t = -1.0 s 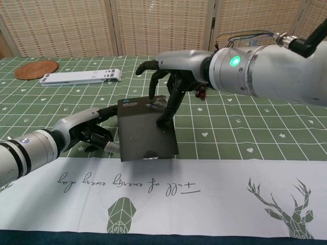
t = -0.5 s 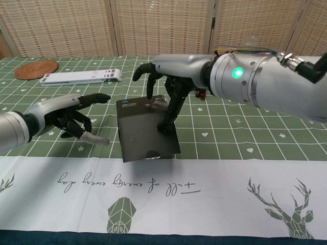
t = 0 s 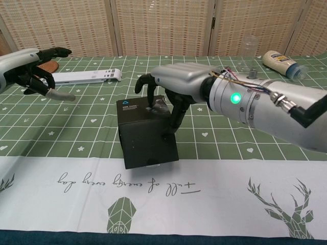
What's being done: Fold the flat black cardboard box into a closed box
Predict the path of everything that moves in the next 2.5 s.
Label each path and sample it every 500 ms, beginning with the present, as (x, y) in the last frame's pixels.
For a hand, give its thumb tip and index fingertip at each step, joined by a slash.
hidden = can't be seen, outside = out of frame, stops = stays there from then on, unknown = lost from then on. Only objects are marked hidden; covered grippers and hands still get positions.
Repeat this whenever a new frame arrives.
left robot hand: (75, 98)/(72, 52) (63, 75)/(55, 28) (60, 65)/(51, 16) (58, 67)/(51, 16) (18, 82)/(14, 18) outside
right robot hand: (165, 133)/(136, 92) (166, 134)/(142, 100) (165, 135)/(145, 106) (176, 133)/(144, 95) (262, 103)/(236, 55) outside

